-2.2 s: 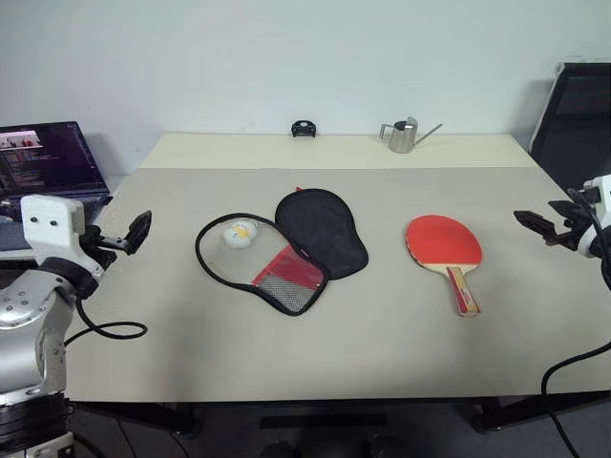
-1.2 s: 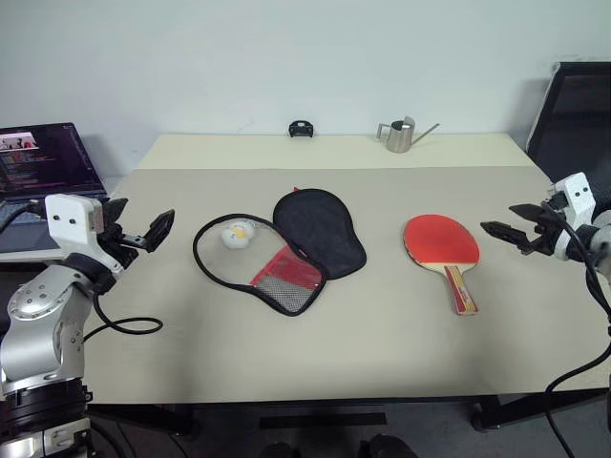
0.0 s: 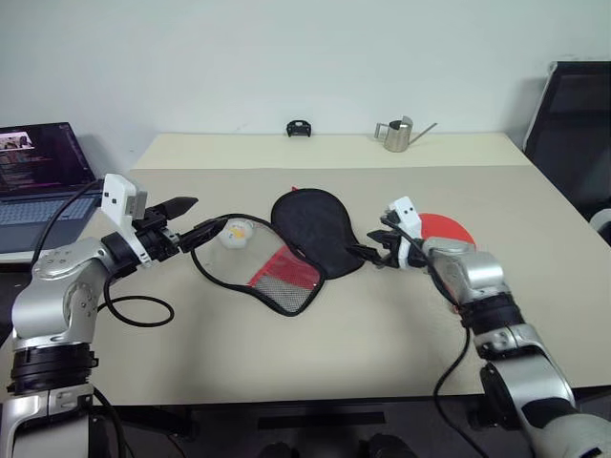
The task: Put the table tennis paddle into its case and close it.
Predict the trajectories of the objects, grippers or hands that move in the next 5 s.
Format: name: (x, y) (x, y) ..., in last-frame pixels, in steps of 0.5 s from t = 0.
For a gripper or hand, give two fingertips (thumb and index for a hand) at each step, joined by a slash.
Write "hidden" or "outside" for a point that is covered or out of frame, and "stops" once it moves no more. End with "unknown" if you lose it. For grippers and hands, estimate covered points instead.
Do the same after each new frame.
red and black paddle case: (282, 248) (280, 248) (274, 249) (300, 231) (319, 232) (321, 235) (323, 239) (325, 240) stops
white duck keychain: (236, 233) (234, 233) (232, 234) (248, 225) (268, 215) (272, 213) (273, 214) (275, 213) stops
left gripper: (228, 219)/(199, 199) (229, 221)/(200, 200) (229, 223)/(200, 202) (229, 223)/(200, 202) (239, 227)/(212, 205) (244, 230)/(218, 208) (248, 232)/(221, 209) (255, 235)/(229, 211) (262, 238)/(238, 213) (304, 249)/(289, 217) (315, 254)/(303, 221)
right gripper: (346, 247)/(367, 234) (339, 244)/(354, 231) (338, 243)/(344, 234) (359, 232)/(363, 228) (369, 245)/(372, 242) (369, 249)/(372, 246) (376, 250)/(381, 245) (392, 238)/(411, 232) (408, 226)/(441, 219) (444, 263)/(479, 256) (441, 277)/(474, 268)

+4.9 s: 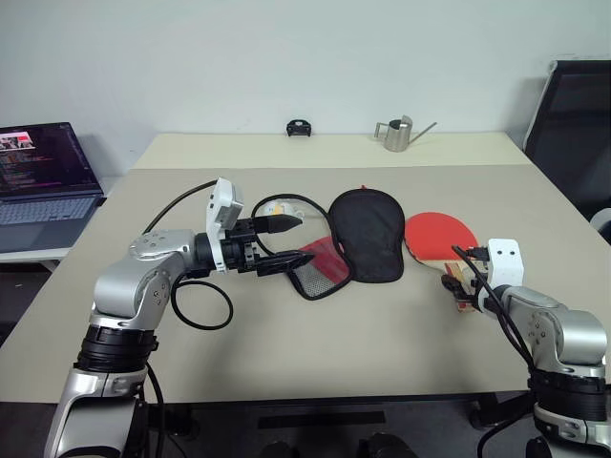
red table tennis paddle: (444, 249) (441, 250) (440, 250) (429, 237) (394, 228) (365, 222) (364, 224) (368, 224) stops
red and black paddle case: (329, 241) (328, 242) (327, 243) (329, 243) (326, 243) (324, 242) (324, 242) (328, 242) (327, 242) (328, 242) (347, 231)
left gripper: (315, 255)/(303, 221) (316, 253)/(303, 219) (305, 251)/(289, 219) (285, 248)/(267, 218) (274, 247)/(253, 219) (265, 247)/(243, 220) (265, 247)/(243, 220) (254, 235)/(227, 213) (221, 229)/(182, 221) (250, 235)/(216, 228) (310, 211)/(284, 204)
right gripper: (442, 277)/(475, 268) (437, 277)/(466, 270) (443, 274)/(459, 270) (432, 264)/(446, 260) (396, 254)/(409, 251) (366, 247)/(380, 244) (362, 248)/(378, 245) (351, 201)/(387, 196) (390, 225)/(416, 207) (390, 233)/(410, 205) (389, 235)/(408, 207)

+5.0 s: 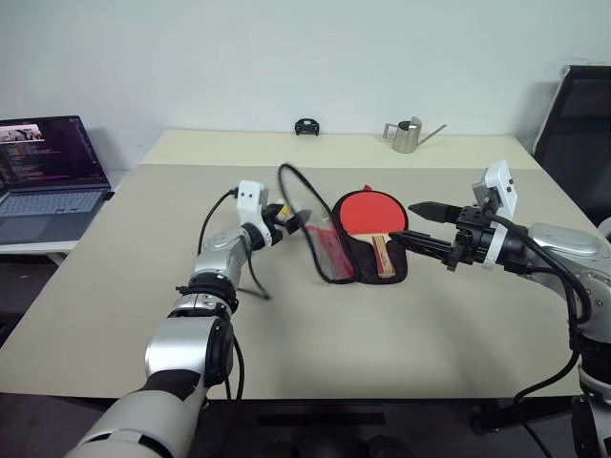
red table tennis paddle: (373, 224) (374, 224) (373, 225) (371, 226) (369, 226) (365, 226) (363, 226) (358, 226) (362, 233) (365, 239) (372, 249)
red and black paddle case: (347, 231) (374, 230) (372, 233) (370, 233) (368, 233) (364, 233) (364, 231) (360, 232) (363, 239) (366, 245) (373, 257)
left gripper: (310, 211)/(284, 204) (381, 201)/(352, 189) (349, 212)/(323, 197) (305, 222)/(283, 203) (270, 231)/(250, 208) (270, 229)/(250, 206) (276, 234)/(257, 210) (275, 269)/(260, 240) (275, 286)/(262, 255) stops
right gripper: (389, 235)/(408, 207) (405, 225)/(429, 199) (398, 231)/(416, 213) (387, 235)/(399, 226) (379, 239)/(385, 236) (377, 239)/(382, 237) (378, 240)/(382, 238) (373, 239)/(377, 237) (376, 250)/(380, 247) (381, 257)/(384, 254) (387, 271)/(390, 267)

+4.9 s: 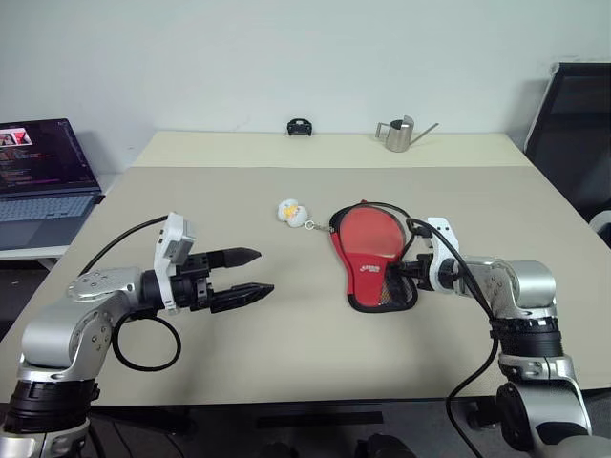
red table tennis paddle: (372, 247) (368, 259) (366, 277) (362, 288) (364, 296) stops
red and black paddle case: (373, 255) (370, 268) (368, 289) (364, 302) (367, 310) (362, 309) stops
white duck keychain: (293, 213) (299, 215) (307, 222) (307, 230) (310, 236) stops
left gripper: (275, 286)/(262, 254) (275, 298)/(264, 263) (278, 331)/(271, 289) (280, 341)/(275, 296) (282, 343)/(277, 299) (282, 341)/(277, 297) (283, 339)/(276, 295) (277, 286)/(259, 255) (261, 259)/(236, 236) (262, 246)/(234, 225) (285, 230)/(258, 212)
right gripper: (388, 268)/(390, 264) (385, 281)/(388, 278) (383, 302)/(386, 299) (377, 317)/(380, 313) (382, 324)/(385, 321) (379, 318)/(383, 314) (400, 296)/(407, 288) (357, 289)/(375, 261) (336, 287)/(354, 258) (341, 292)/(359, 265) (339, 296)/(357, 269)

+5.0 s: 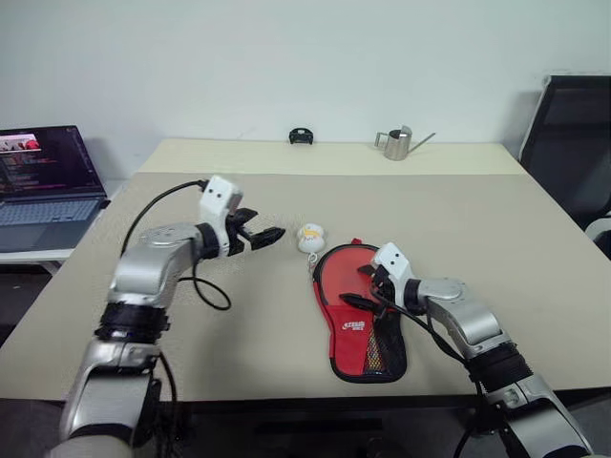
white duck keychain: (311, 239) (312, 239) (317, 239) (313, 239) (313, 239) (311, 239) (315, 238) (321, 239) (298, 239) (302, 243) (315, 230)
left gripper: (285, 230)/(258, 212) (296, 231)/(270, 216) (308, 227)/(281, 214) (315, 233)/(290, 219) (303, 247)/(280, 233) (317, 237)/(291, 221) (331, 245)/(306, 233) (326, 243)/(312, 236) (305, 245)/(291, 239) (309, 247)/(296, 241) (321, 234)/(309, 228)
right gripper: (339, 296)/(357, 269) (336, 294)/(355, 269) (335, 295)/(355, 270) (329, 299)/(350, 272) (342, 294)/(362, 269) (344, 292)/(364, 268) (344, 293)/(365, 269) (346, 295)/(367, 271) (344, 295)/(366, 271) (336, 289)/(358, 266) (328, 282)/(352, 261)

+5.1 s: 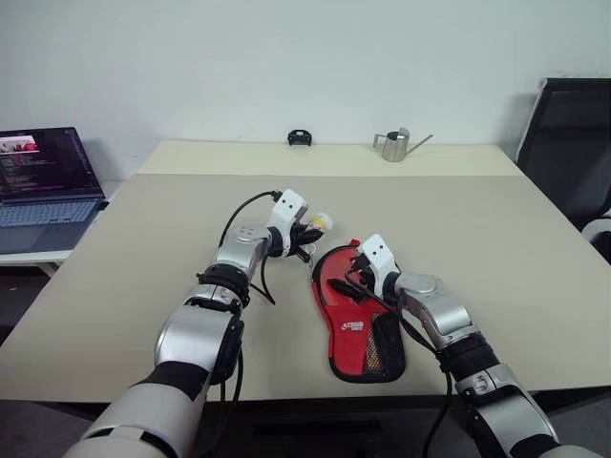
red table tennis paddle: (359, 298) (361, 298) (363, 298) (366, 298) (370, 300) (371, 300) (372, 300) (369, 299) (361, 297) (364, 297) (369, 297)
red and black paddle case: (359, 311) (361, 311) (363, 311) (366, 311) (370, 312) (371, 312) (372, 312) (369, 312) (361, 310) (364, 310) (369, 311)
white duck keychain: (318, 227) (329, 230) (330, 223) (334, 219) (349, 211) hidden hidden hidden (357, 228) (361, 228) (367, 227)
left gripper: (324, 232)/(312, 225) (333, 235)/(323, 228) (334, 228)/(324, 222) (338, 223)/(328, 217) (354, 214)/(345, 207) (367, 211)/(358, 205) (380, 209)/(372, 202) (375, 208)/(362, 199) (336, 202)/(314, 189) (306, 224)/(284, 209) (344, 251)/(326, 233)
right gripper: (327, 281)/(350, 260) (328, 293)/(351, 269) (334, 297)/(357, 273) (340, 291)/(364, 269) (350, 302)/(376, 280) (350, 304)/(378, 284) (350, 306)/(379, 288) (347, 304)/(376, 286) (338, 296)/(366, 279) (353, 291)/(378, 274) (385, 292)/(408, 273)
human hand: outside outside outside outside (6, 144)/(44, 176) (34, 147)/(73, 178) (62, 150)/(102, 180) (74, 164)/(116, 188) outside outside outside

